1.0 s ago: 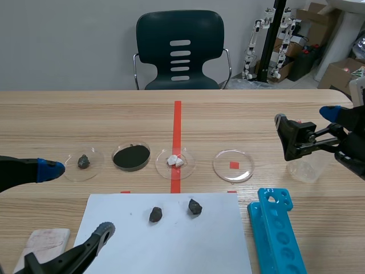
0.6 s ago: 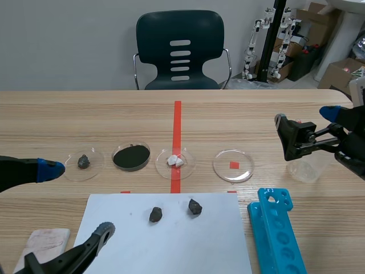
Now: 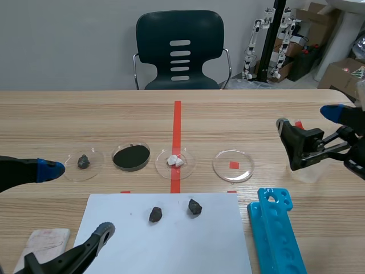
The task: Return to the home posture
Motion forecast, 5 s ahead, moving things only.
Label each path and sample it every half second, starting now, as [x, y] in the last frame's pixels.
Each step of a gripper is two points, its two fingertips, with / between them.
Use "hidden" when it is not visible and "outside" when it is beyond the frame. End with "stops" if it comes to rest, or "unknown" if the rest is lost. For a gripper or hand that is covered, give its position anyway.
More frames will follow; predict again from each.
left gripper: [63, 168]/[111, 226] [63, 165]/[111, 223] [64, 155]/[114, 216] [61, 139]/[110, 205] [56, 131]/[103, 197] [56, 133]/[103, 199] [56, 133]/[103, 199] [56, 132]/[103, 199] [56, 132]/[103, 199] [56, 134]/[103, 200] [55, 137]/[102, 202]
right gripper: [322, 110]/[281, 122] [328, 137]/[281, 168] [331, 195]/[283, 241] [327, 231]/[285, 271] [335, 225]/[286, 272] [354, 199]/[290, 269] outside outside [338, 204]/[258, 270] [331, 202]/[252, 271] [332, 200]/[252, 269]

